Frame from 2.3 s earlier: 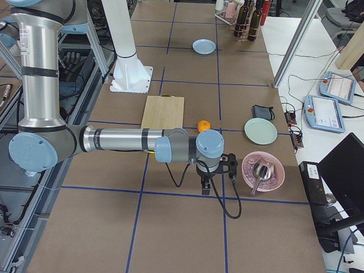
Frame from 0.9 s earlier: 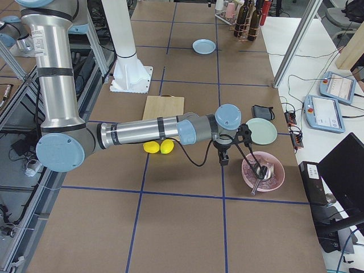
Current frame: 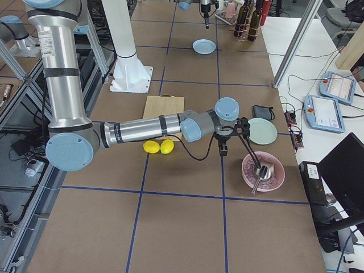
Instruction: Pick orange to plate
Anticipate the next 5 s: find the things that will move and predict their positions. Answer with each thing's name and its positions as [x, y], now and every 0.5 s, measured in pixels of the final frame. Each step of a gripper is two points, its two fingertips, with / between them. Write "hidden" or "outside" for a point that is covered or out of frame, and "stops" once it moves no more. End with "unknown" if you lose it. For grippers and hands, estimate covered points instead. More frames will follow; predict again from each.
light blue plate: [204, 47] [204, 47] [204, 47] [204, 46] [204, 44] [205, 41] [206, 42] [210, 57] [211, 68] [208, 74] [205, 81]
robot's left gripper: [206, 24]/[207, 29] [201, 34]/[203, 39] [201, 36]/[202, 41] [200, 39]/[202, 43] [201, 41]/[201, 42] [201, 40]/[201, 40] [204, 31]/[205, 31] [208, 47]/[208, 47] [204, 66]/[204, 66] [200, 71]/[200, 71] [197, 71]/[200, 72]
robot's right gripper: [219, 135]/[221, 152] [219, 134]/[222, 152] [219, 134]/[222, 151] [220, 134]/[222, 151] [220, 134]/[222, 151] [221, 132]/[223, 149] [222, 126]/[223, 142] [222, 115]/[222, 129] [220, 107]/[220, 121] stops

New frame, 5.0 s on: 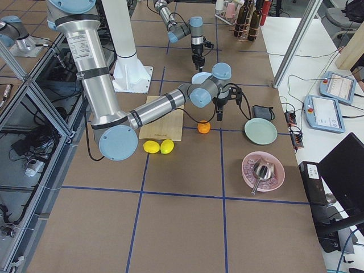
orange: [204, 127] [204, 127] [204, 127] [204, 127] [204, 125] [204, 117] [205, 109] [206, 99] [206, 85] [206, 82] [206, 80]
robot's left gripper: [197, 70]/[200, 72] [199, 59]/[204, 63] [206, 51]/[209, 55] [207, 50]/[210, 54] [207, 50]/[211, 54] [209, 48]/[212, 52] [212, 39]/[214, 43] [210, 35]/[211, 40] [212, 21]/[211, 27] [214, 8]/[213, 15] [215, 1]/[213, 8]
robot's right gripper: [219, 107]/[219, 120] [214, 110]/[214, 122] [207, 116]/[208, 127] [205, 121]/[206, 132] [203, 121]/[204, 132] [203, 122]/[204, 131] [203, 108]/[204, 118] [204, 94]/[205, 103] [205, 81]/[206, 89] [205, 76]/[206, 83] [205, 76]/[206, 83]

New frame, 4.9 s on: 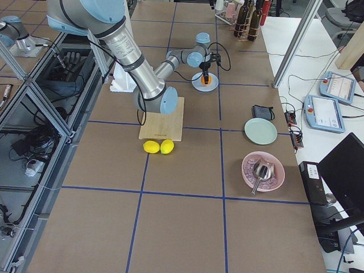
robot's left gripper: [215, 1]/[213, 9] outside/[213, 7] outside/[212, 7] outside/[208, 3] outside outside stops
robot's right gripper: [205, 77]/[206, 84] [205, 74]/[206, 82] [207, 71]/[208, 80] [211, 82]/[214, 93] [217, 107]/[222, 121] [214, 144]/[222, 162] [209, 164]/[214, 183] [200, 175]/[202, 196] [204, 175]/[204, 196] stops

